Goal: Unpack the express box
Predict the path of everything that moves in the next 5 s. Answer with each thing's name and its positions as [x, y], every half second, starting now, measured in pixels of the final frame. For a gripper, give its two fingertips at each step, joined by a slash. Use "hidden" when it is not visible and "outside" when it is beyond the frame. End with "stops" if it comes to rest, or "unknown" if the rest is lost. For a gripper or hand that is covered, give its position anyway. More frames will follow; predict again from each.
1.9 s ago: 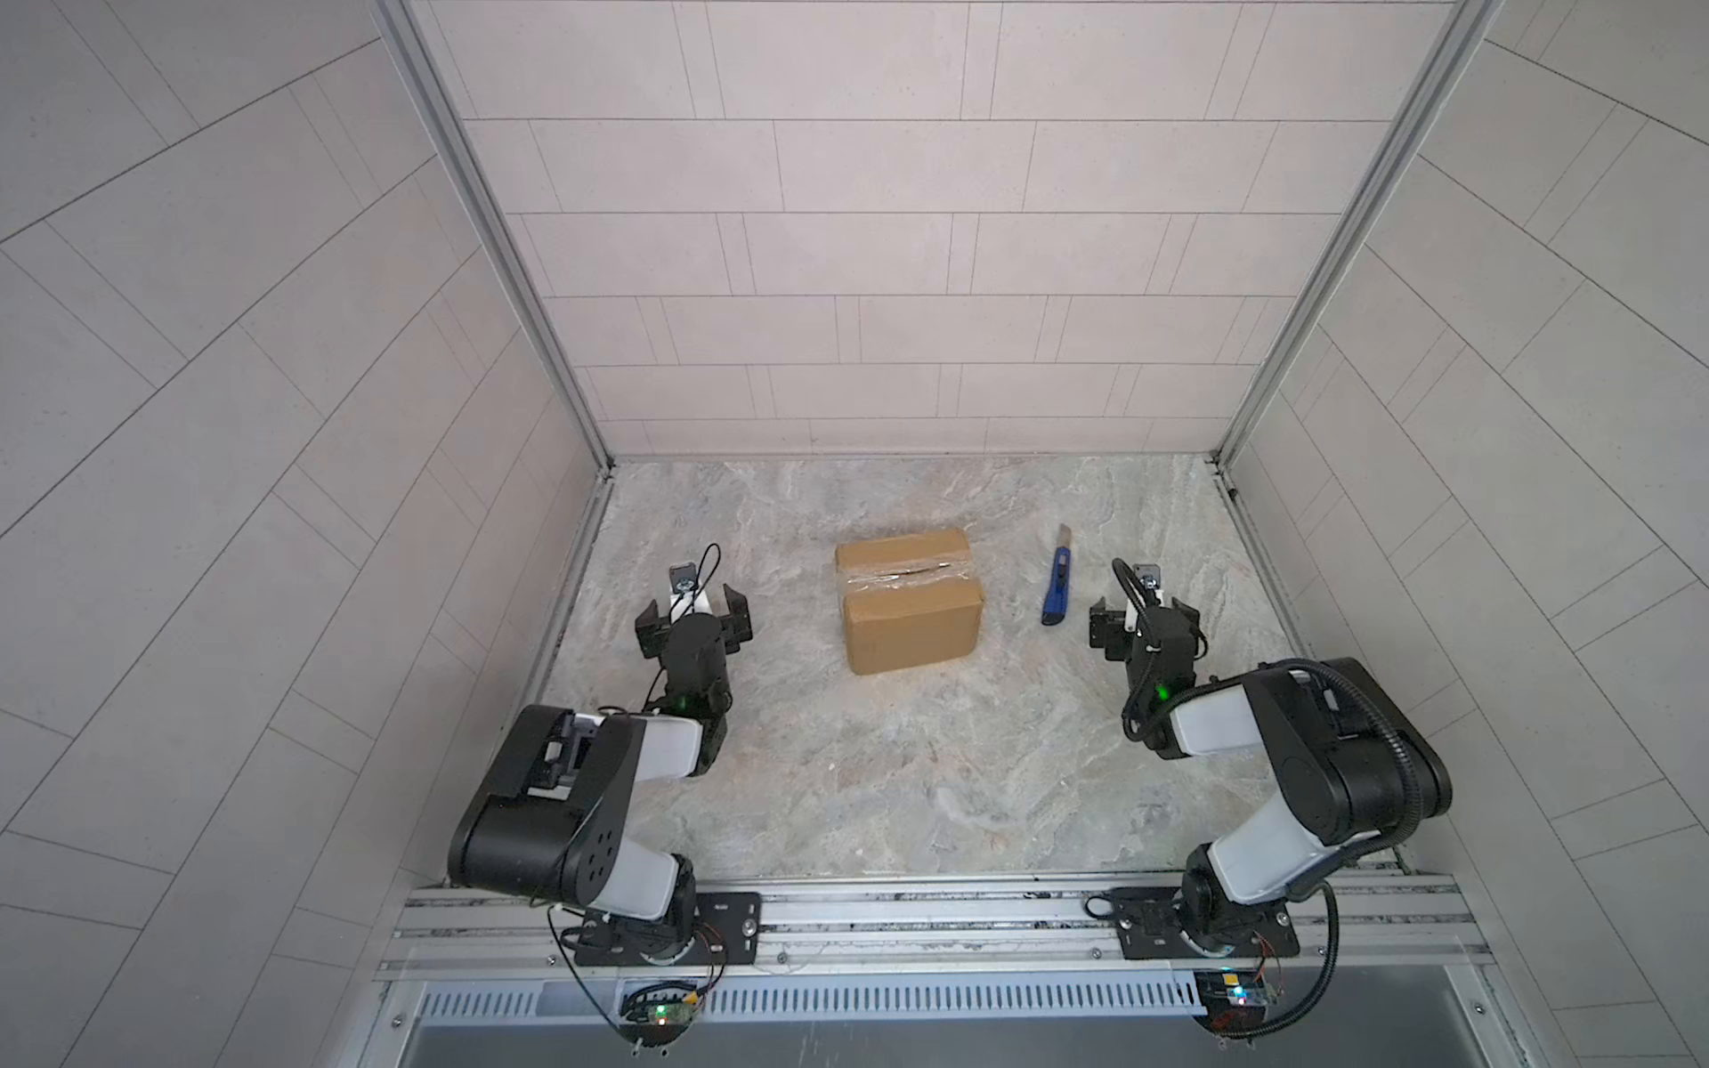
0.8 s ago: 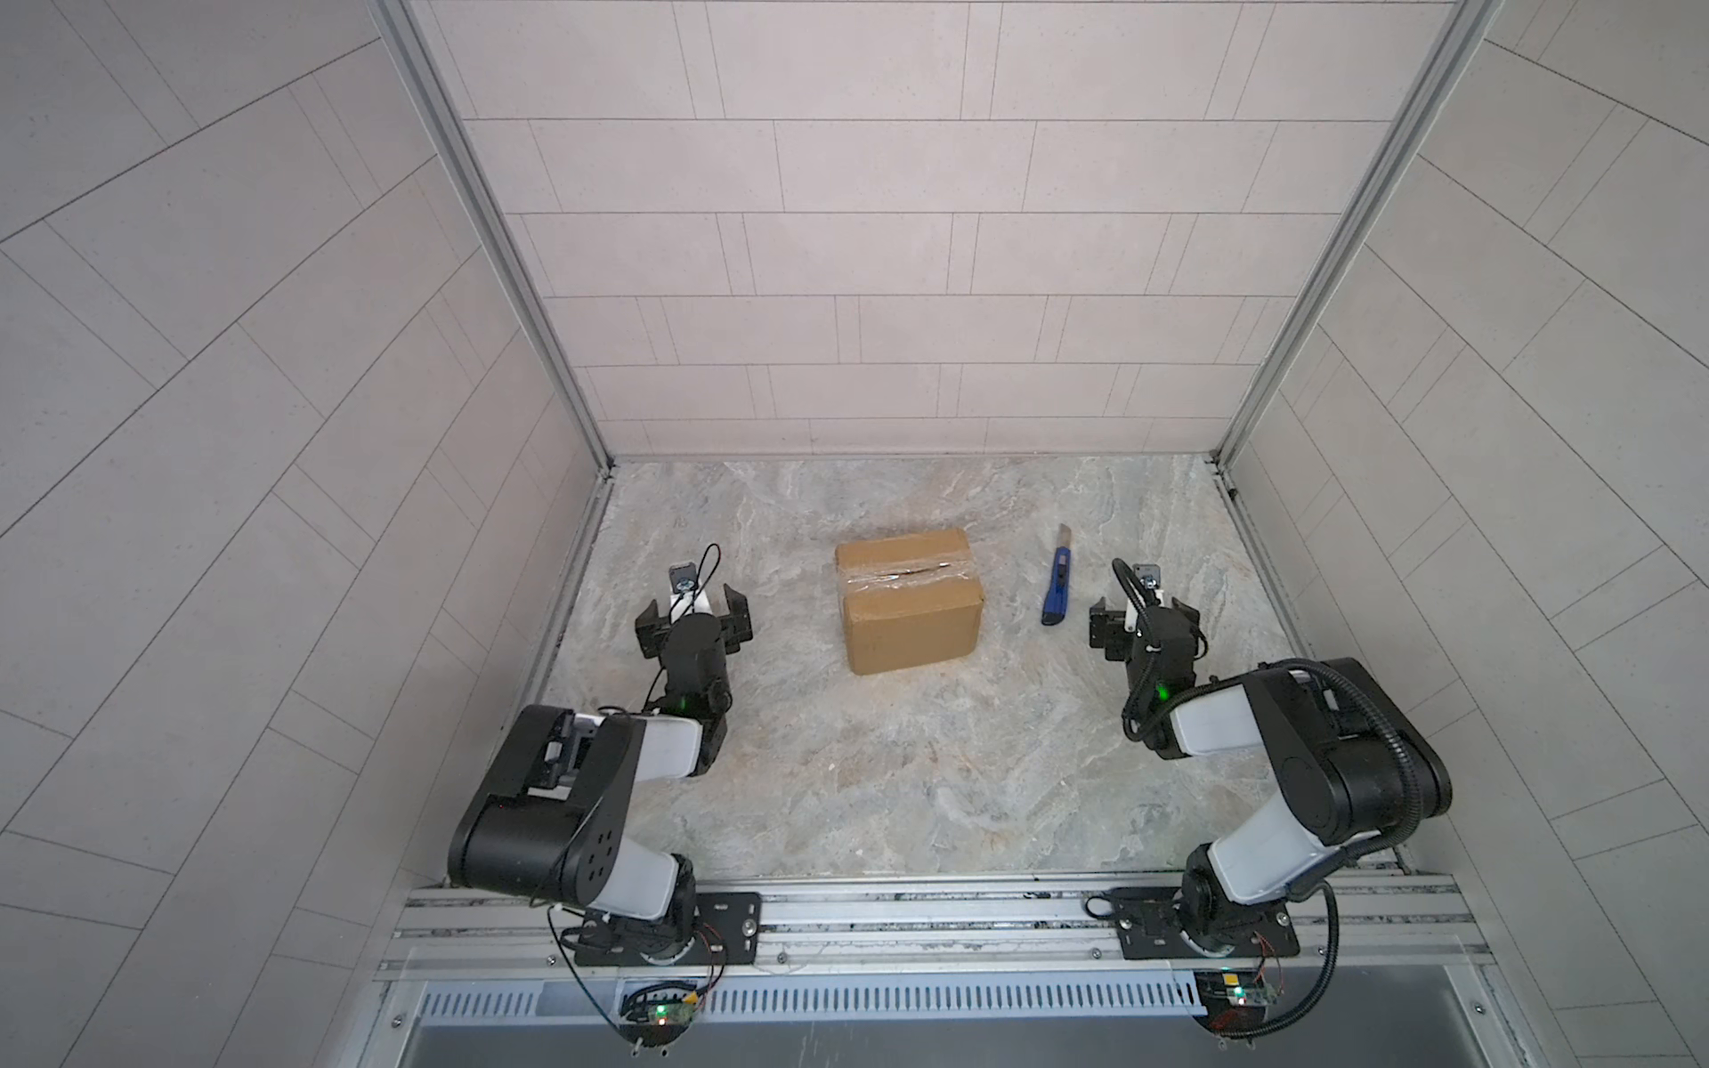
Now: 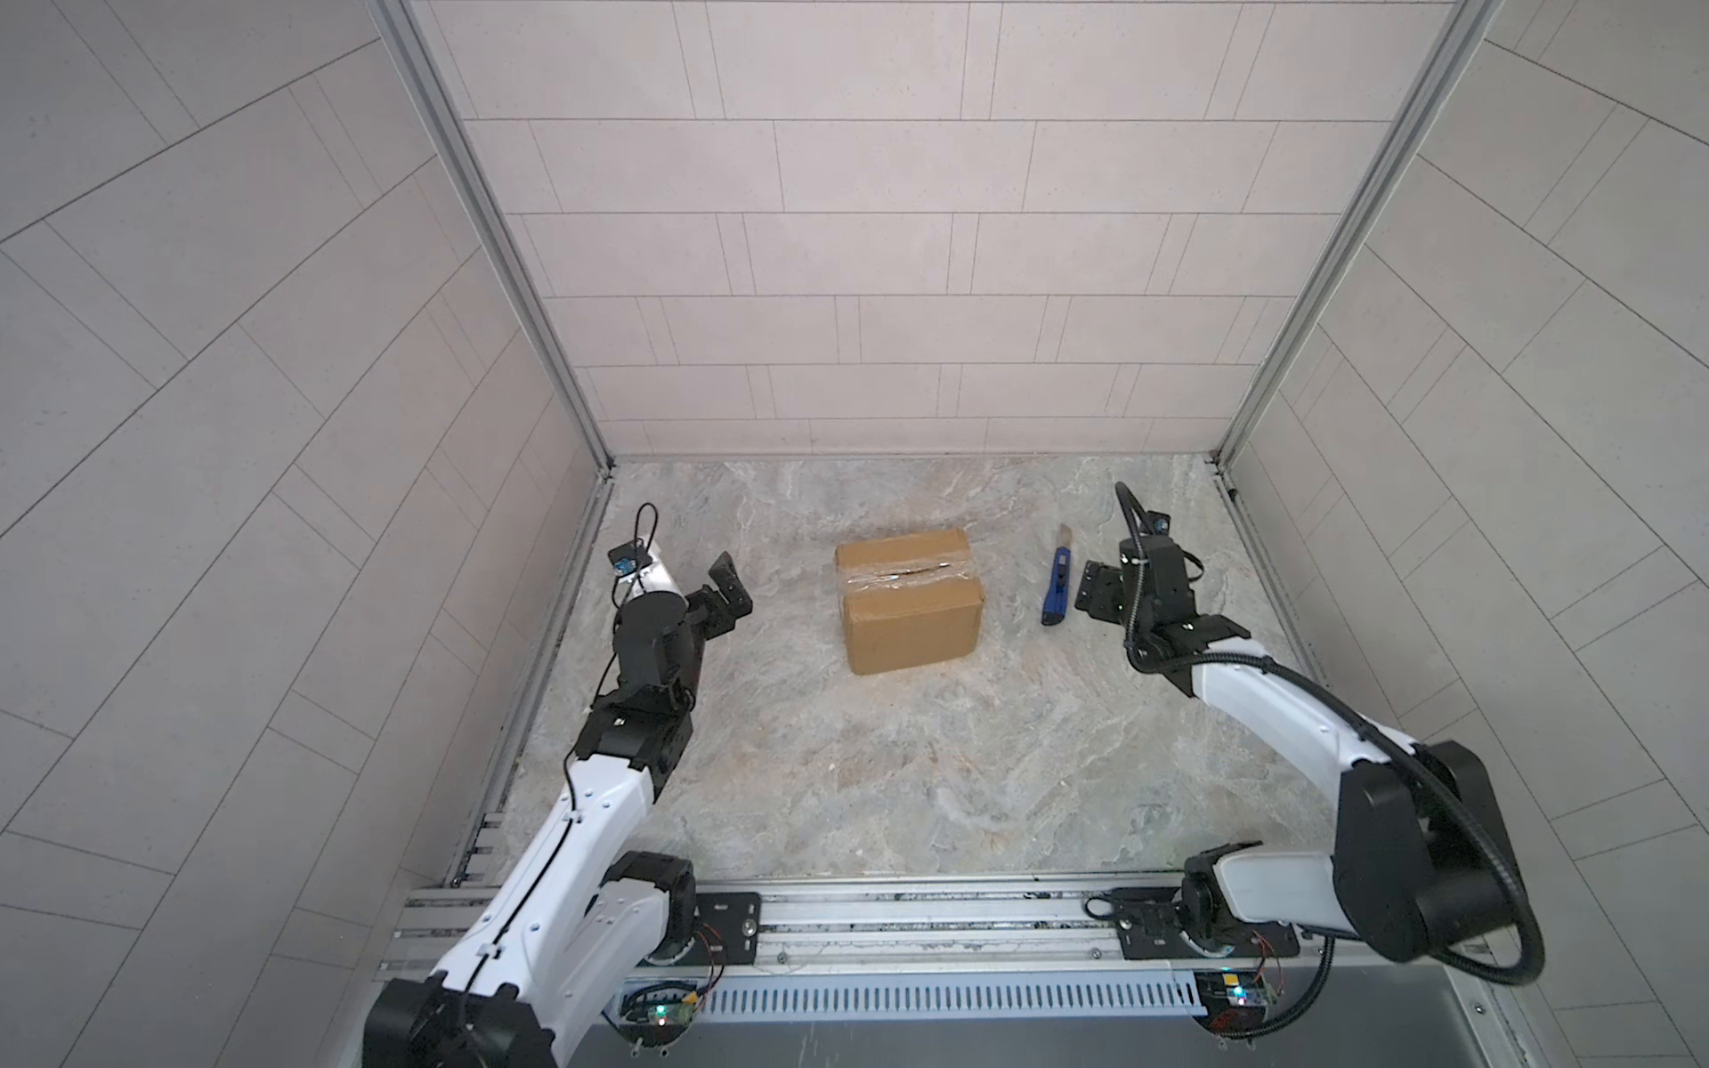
blue utility knife: [1058, 579] [1058, 579] [1058, 579] [1058, 579] [1067, 563] [1041, 521] [992, 521] [961, 521] [949, 519] [943, 509] [937, 499]
left gripper: [654, 553]/[724, 550] [662, 563]/[726, 563] [668, 569]/[732, 571] [668, 569]/[732, 574] [739, 550]/[773, 544] [916, 515]/[935, 523] [941, 502]/[957, 520] [954, 495]/[968, 512] [953, 490]/[961, 495] [938, 470]/[947, 476] [923, 451]/[933, 456]
right gripper: [1087, 563]/[1159, 563] [1039, 577]/[1087, 579] [1036, 590]/[1079, 595] [1043, 595]/[1065, 598] [1058, 582]/[1074, 582] [1041, 553]/[1060, 553] [994, 553]/[1012, 549] [966, 554]/[984, 549] [957, 553]/[976, 547] [963, 538]/[980, 533] [970, 524]/[984, 519]

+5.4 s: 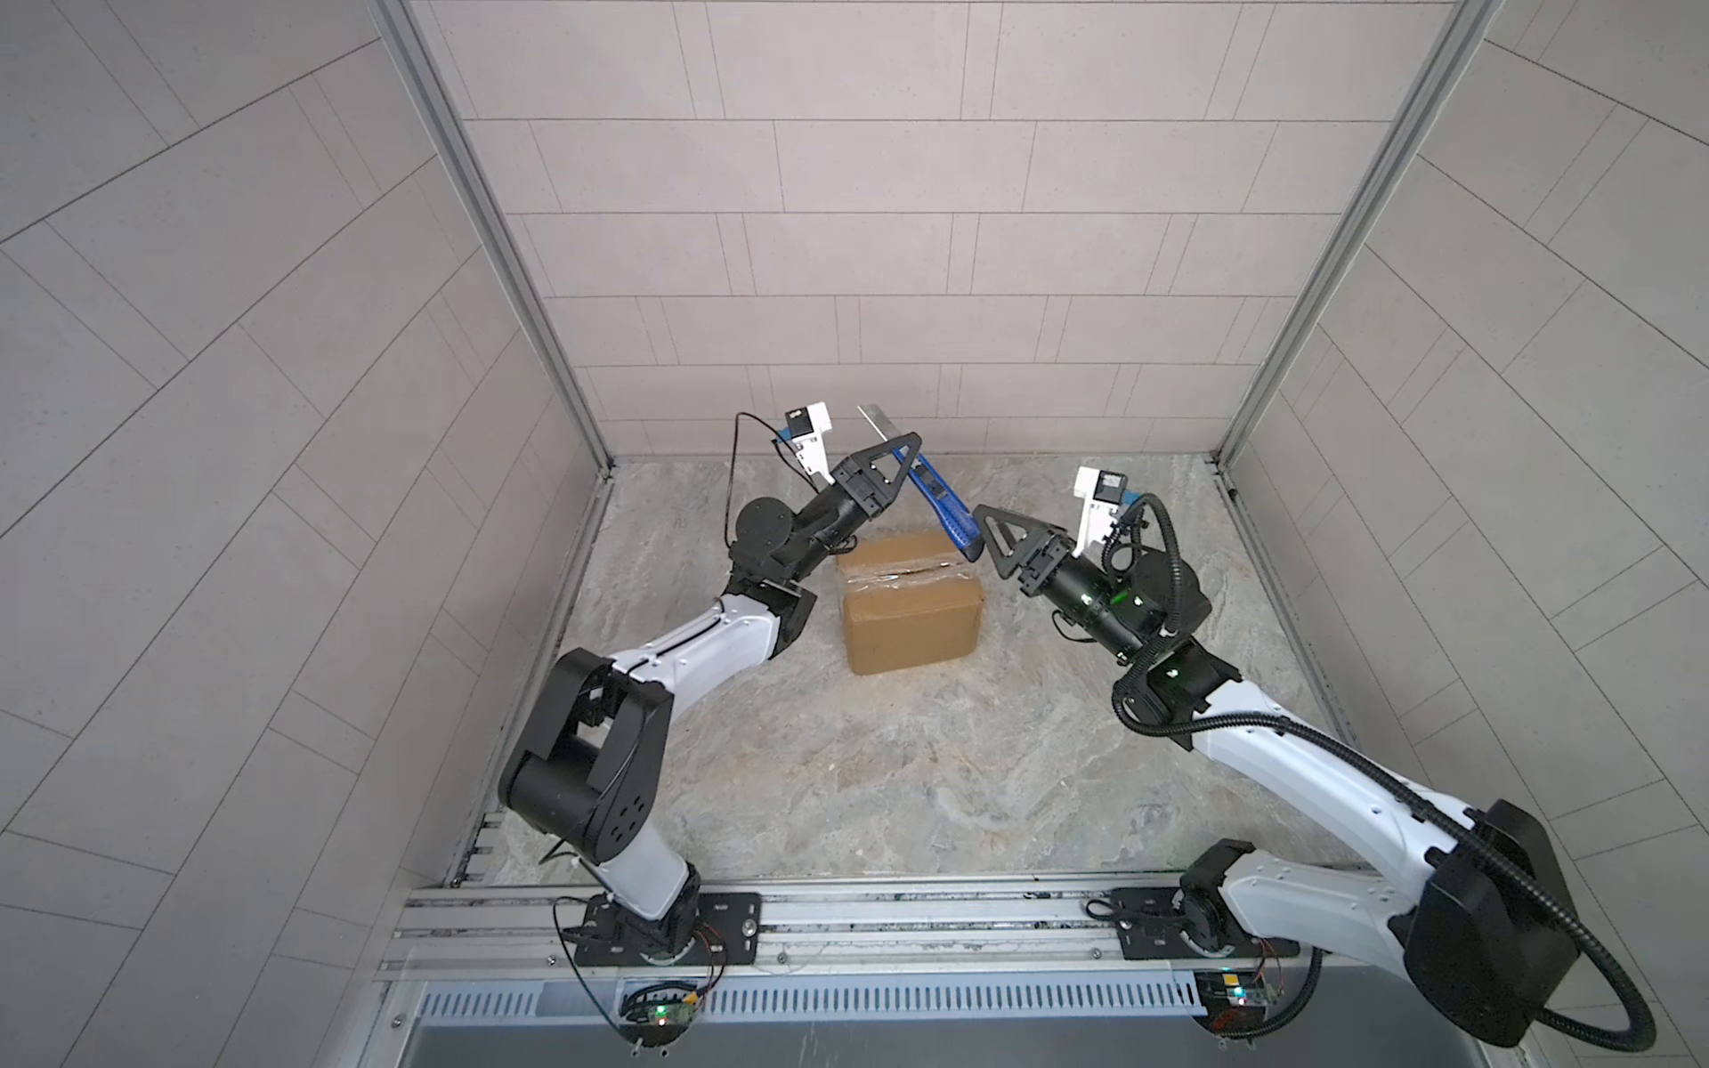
blue utility knife: [932, 491] [925, 480] [924, 478] [924, 478] [924, 478] [999, 460] [1024, 473] [985, 511] [990, 559] [1017, 539] [961, 552]
left gripper: [911, 435]/[921, 441] [902, 424]/[912, 429] [900, 420]/[911, 427] [900, 419]/[911, 427] [900, 421]/[911, 429] [887, 451]/[899, 446] [882, 545]/[900, 540] [898, 613]/[917, 621] [883, 566]/[896, 572] [893, 542]/[902, 549] [879, 546]/[885, 554]
right gripper: [975, 513]/[988, 507] [941, 504]/[957, 494] [935, 500]/[949, 489] [935, 499]/[948, 489] [935, 499]/[948, 489] [1005, 482]/[1018, 473] [1031, 488]/[1040, 476] [995, 517]/[999, 504] [1003, 564]/[1006, 551] [1024, 548]/[1031, 537] [962, 560]/[970, 550]

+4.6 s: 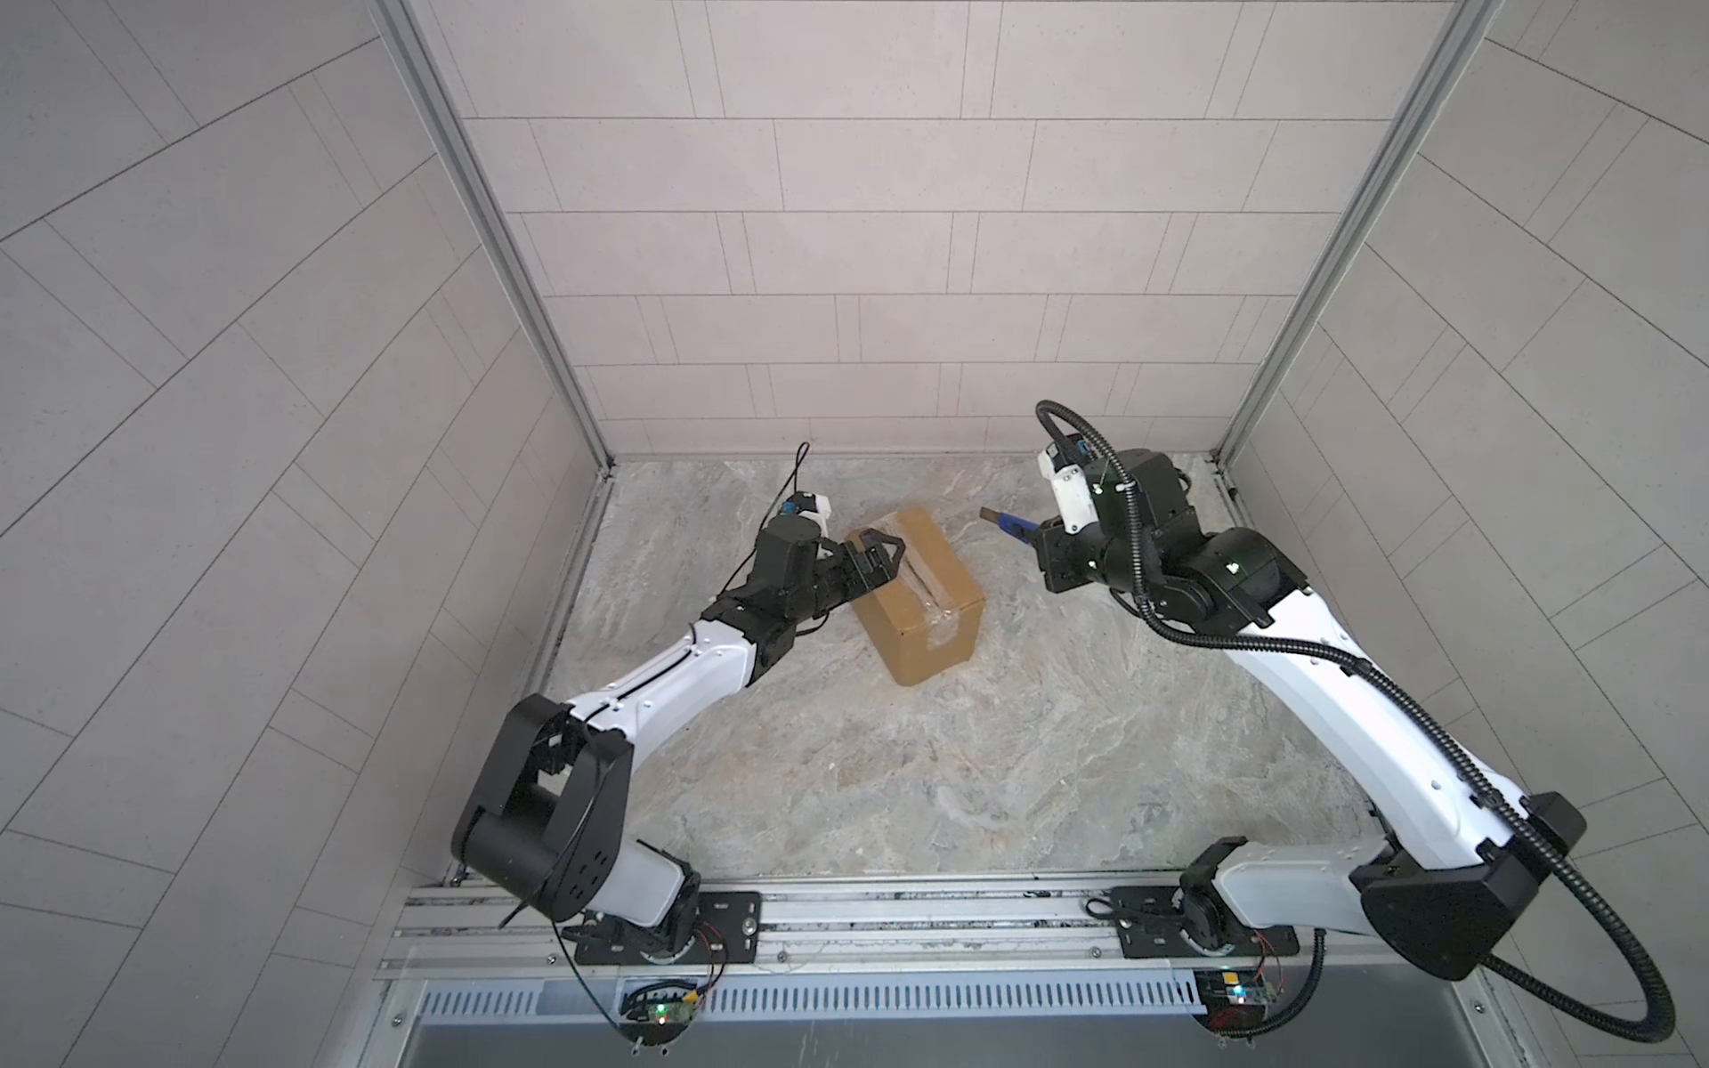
blue utility knife: [1023, 531] [949, 555] [925, 551] [913, 550] [910, 555] hidden hidden hidden hidden hidden hidden
right gripper: [1028, 542]/[1036, 531] [949, 563]/[957, 552] [920, 559]/[929, 549] [902, 558]/[913, 548] [899, 563]/[912, 552] [897, 568]/[911, 557] [899, 574]/[912, 564] [900, 577]/[913, 566] [905, 591]/[918, 580] stops

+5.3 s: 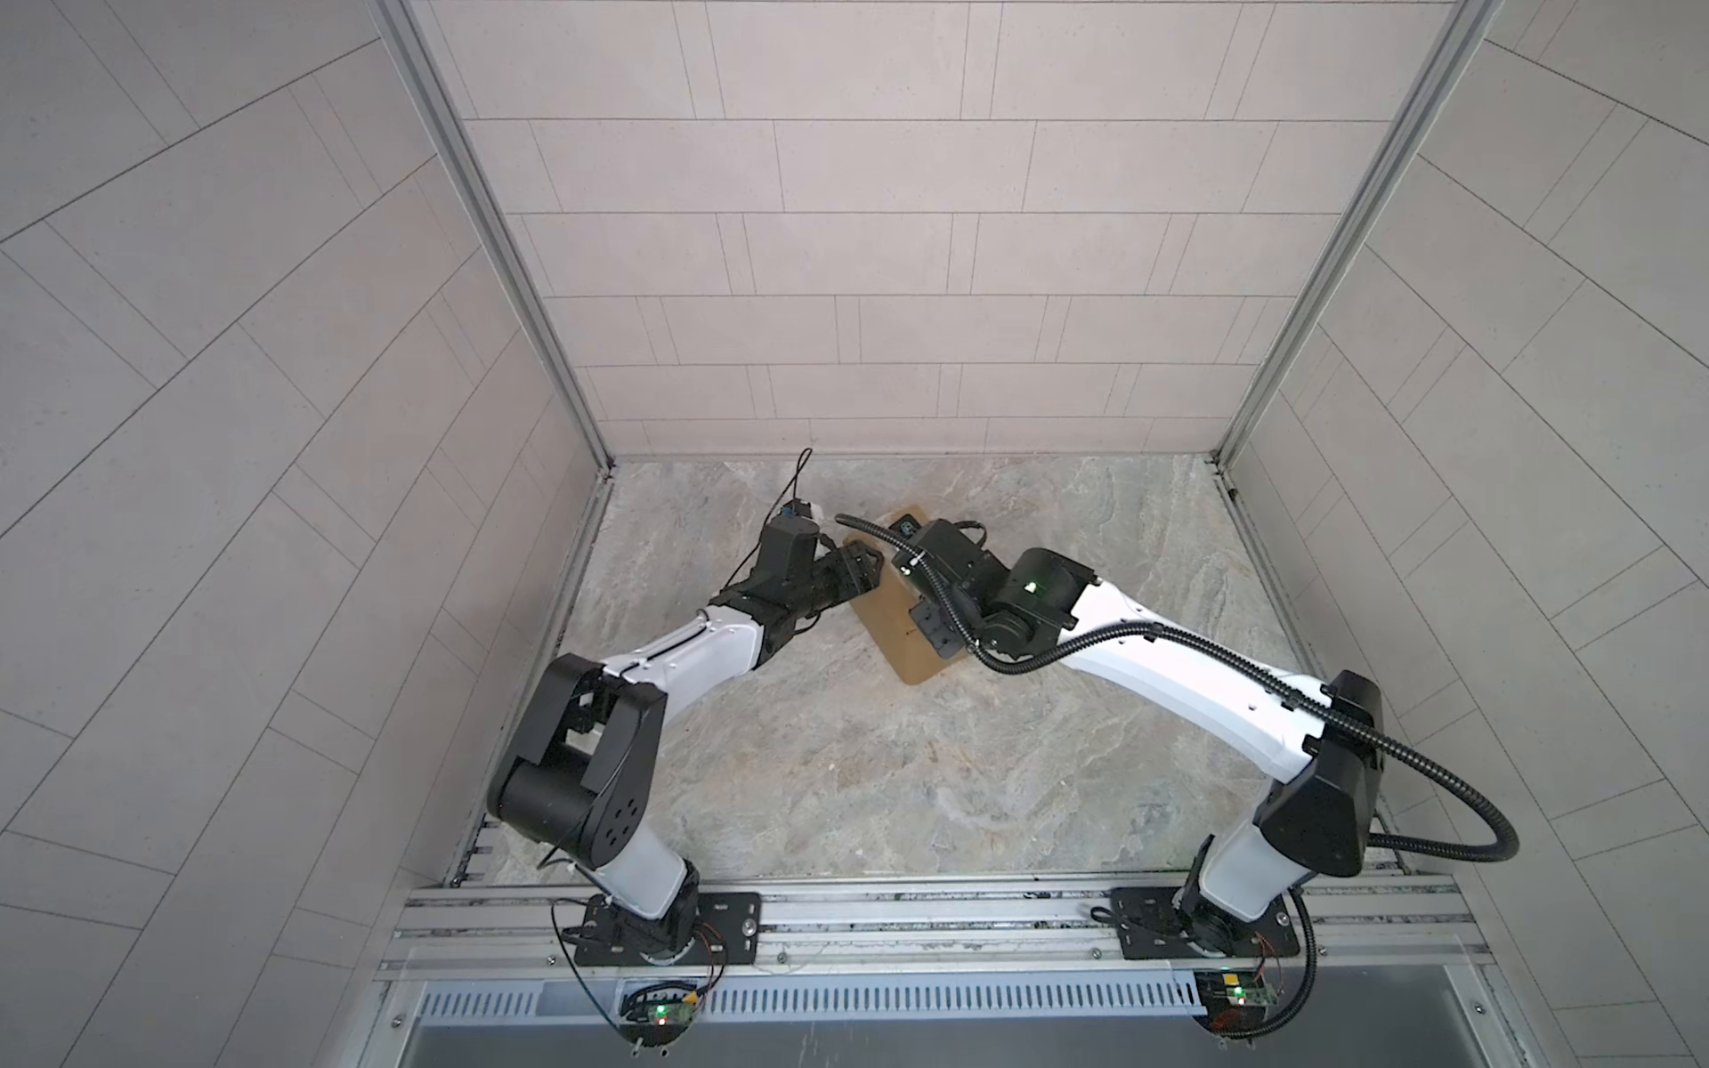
left gripper: [879, 553]/[884, 561] [879, 553]/[884, 561] [879, 553]/[884, 561] [879, 553]/[884, 561] [879, 553]/[884, 561] [873, 553]/[879, 561] [863, 553]/[869, 561] [892, 571]/[897, 579] [911, 582]/[916, 590] stops
right gripper: [913, 606]/[927, 595] [921, 614]/[935, 603] [934, 620]/[948, 609] [941, 625]/[955, 614] [948, 629]/[961, 618] [946, 630]/[960, 619] [938, 630]/[951, 619] [941, 630]/[954, 619] [946, 633]/[959, 623] stops

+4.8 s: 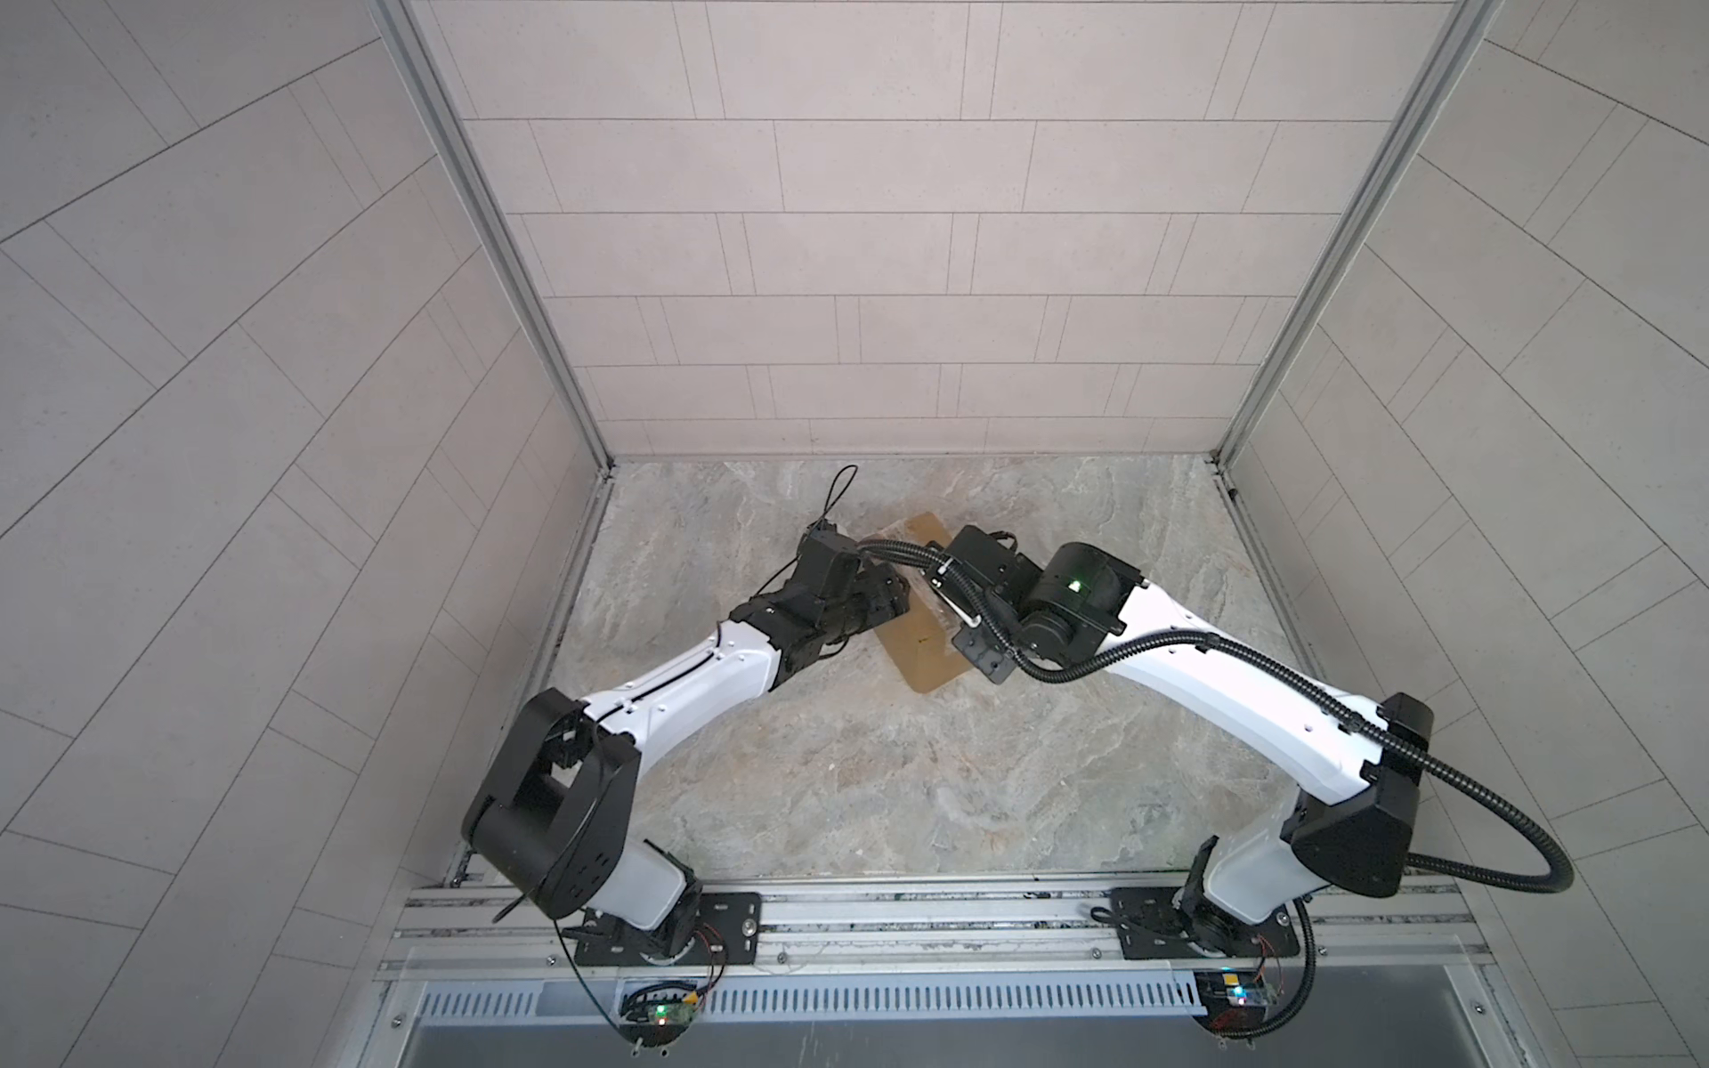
blue utility knife: hidden hidden hidden hidden [975, 617] [986, 625] [990, 627] [988, 627] [1010, 632] [1039, 638] [1014, 616]
left gripper: [905, 579]/[911, 587] [905, 572]/[911, 580] [908, 574]/[913, 582] [908, 574]/[914, 582] [910, 574]/[915, 582] [911, 574]/[916, 582] [906, 569]/[911, 577] [899, 562]/[904, 570] [882, 531]/[890, 540] [861, 491]/[872, 502] [885, 516]/[895, 524]
right gripper: [956, 633]/[969, 622] [954, 625]/[967, 614] [960, 631]/[973, 620] [970, 636]/[983, 625] [974, 638]/[987, 627] [988, 642]/[1002, 631] [992, 643]/[1006, 633] [991, 643]/[1004, 633] [1012, 649]/[1026, 638] [1042, 656]/[1056, 646] [1014, 629]/[1028, 621]

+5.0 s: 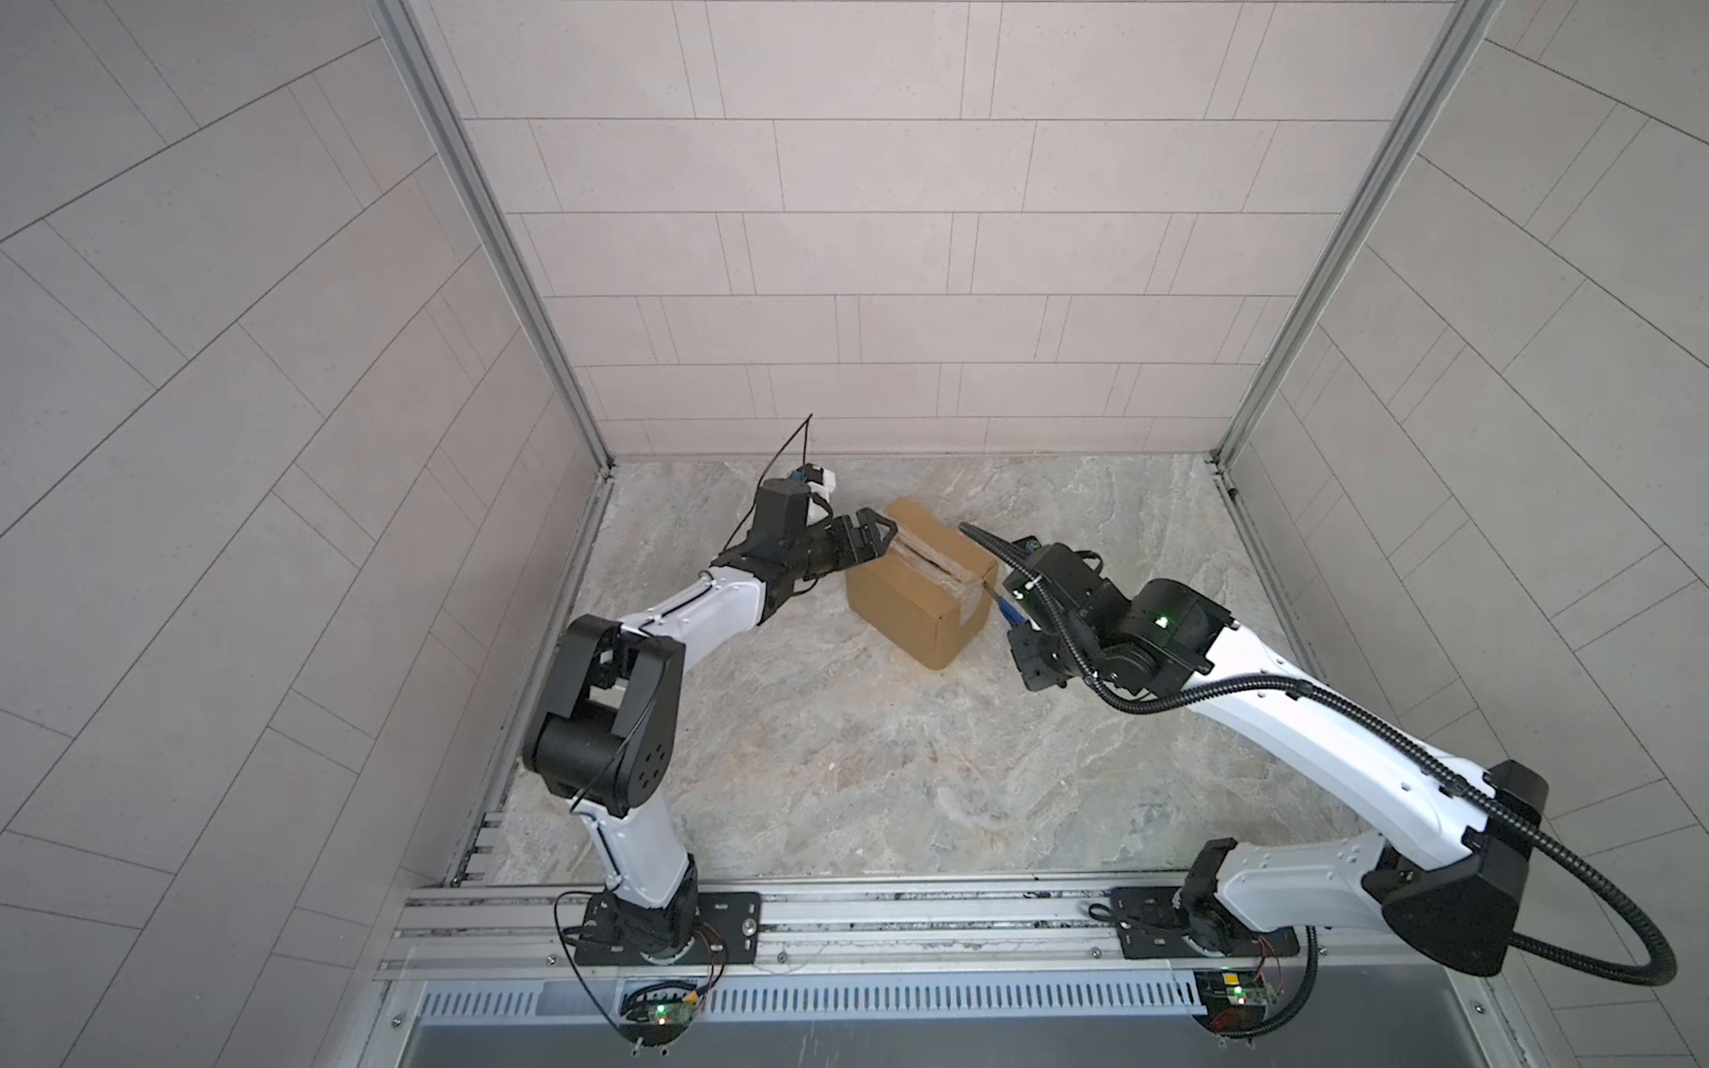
blue utility knife: [1012, 614] [1012, 547] [1063, 576] [1035, 586] [1008, 555] [1000, 532] [1033, 571] [1020, 614] [1004, 561] [974, 558] [973, 558]
left gripper: [887, 518]/[897, 526] [919, 569]/[927, 574] [867, 502]/[878, 507] [887, 499]/[898, 505] [918, 536]/[929, 541] [939, 557]/[950, 563] [919, 563]/[927, 571] [900, 555]/[908, 563] [900, 555]/[908, 563] [908, 561]/[916, 569] [926, 571]/[934, 579]
right gripper: [1012, 627]/[1025, 619] [1007, 555]/[1020, 547] [1062, 589]/[1076, 581] [1035, 595]/[1048, 587] [1006, 563]/[1020, 555] [999, 540]/[1013, 532] [1033, 579]/[1044, 569] [1031, 630]/[1041, 619] [1015, 579]/[1025, 569] [974, 569]/[987, 559] [968, 566]/[981, 555]

